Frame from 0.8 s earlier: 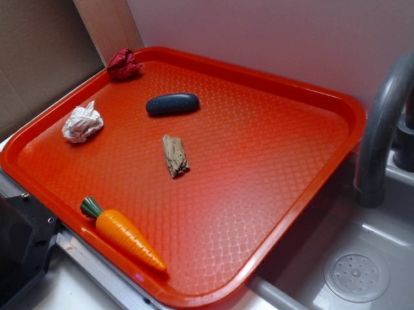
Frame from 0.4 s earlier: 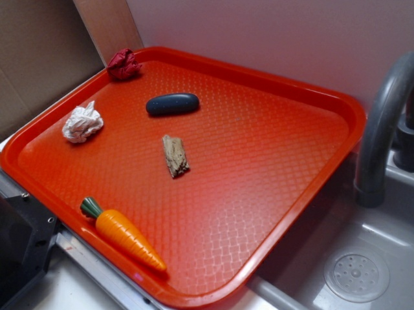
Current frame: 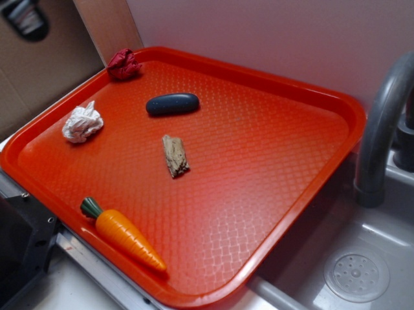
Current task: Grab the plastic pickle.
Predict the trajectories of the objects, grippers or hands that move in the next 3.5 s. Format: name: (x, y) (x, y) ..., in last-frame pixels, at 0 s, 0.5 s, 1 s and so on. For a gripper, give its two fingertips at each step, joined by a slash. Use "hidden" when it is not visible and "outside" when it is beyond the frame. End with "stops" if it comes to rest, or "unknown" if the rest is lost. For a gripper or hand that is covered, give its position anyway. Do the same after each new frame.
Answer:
dark green plastic pickle: (172, 104) (172, 104) (172, 104) (172, 104) (172, 104) (172, 107) (128, 90) (84, 72)
robot's right gripper: (40, 1)/(54, 20) outside/(119, 19) outside/(119, 19) (165, 25)/(173, 58) (181, 75)/(182, 106) (194, 94)/(196, 120) (178, 92)/(183, 110) (97, 42)/(105, 55)

